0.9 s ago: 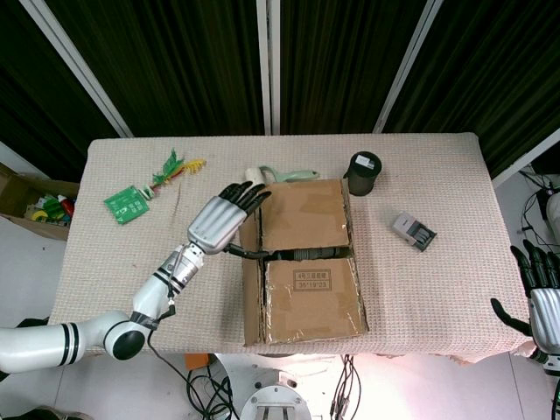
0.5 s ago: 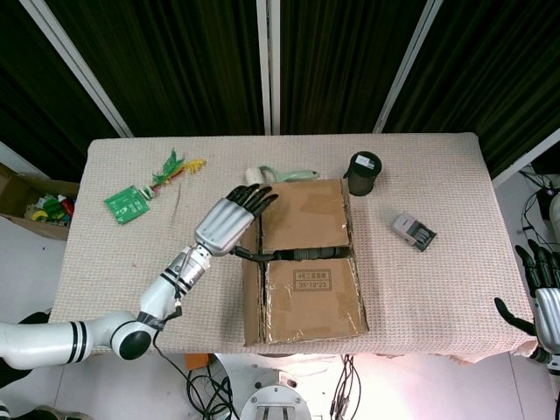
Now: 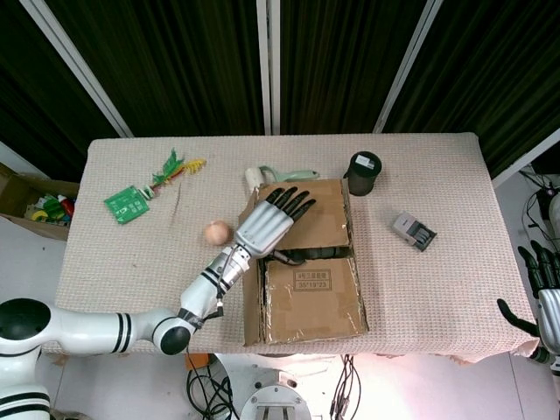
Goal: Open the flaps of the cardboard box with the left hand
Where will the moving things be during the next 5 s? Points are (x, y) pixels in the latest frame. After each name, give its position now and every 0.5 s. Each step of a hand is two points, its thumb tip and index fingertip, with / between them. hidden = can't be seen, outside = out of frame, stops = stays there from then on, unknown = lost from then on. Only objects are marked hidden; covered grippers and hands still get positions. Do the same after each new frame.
brown cardboard box: (304, 262) (303, 260) (299, 248) (296, 244) (295, 250) (295, 250) (295, 250) (295, 250) (295, 250) (295, 256) (296, 258)
left robot hand: (303, 262)/(316, 200) (302, 249)/(321, 197) (304, 197)/(312, 142) (289, 152)/(294, 92) (274, 142)/(259, 82) (248, 208)/(243, 155) (272, 281)/(284, 233) (295, 285)/(307, 239) (301, 283)/(309, 239) (307, 281)/(319, 237) (295, 303)/(314, 264)
right robot hand: (499, 299)/(519, 247) (501, 300)/(522, 248) (503, 298)/(523, 246) (504, 295)/(524, 243) (503, 287)/(521, 235) (493, 282)/(508, 230) (496, 283)/(511, 231) (497, 284)/(513, 233) (501, 283)/(516, 233) (501, 283)/(518, 233) (496, 283)/(512, 232)

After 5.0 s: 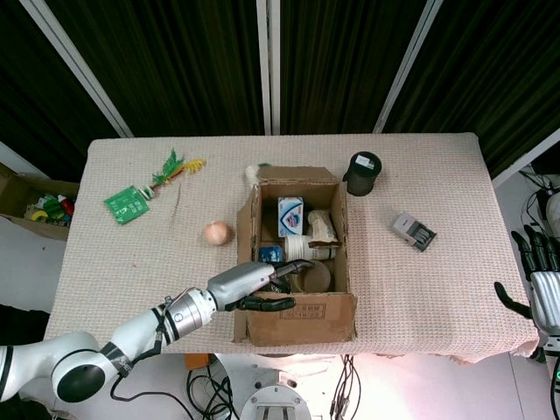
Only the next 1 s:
brown cardboard box: (296, 258) (297, 292) (297, 292)
left robot hand: (295, 303)/(314, 264) (291, 339)/(310, 309) (267, 305)/(290, 261)

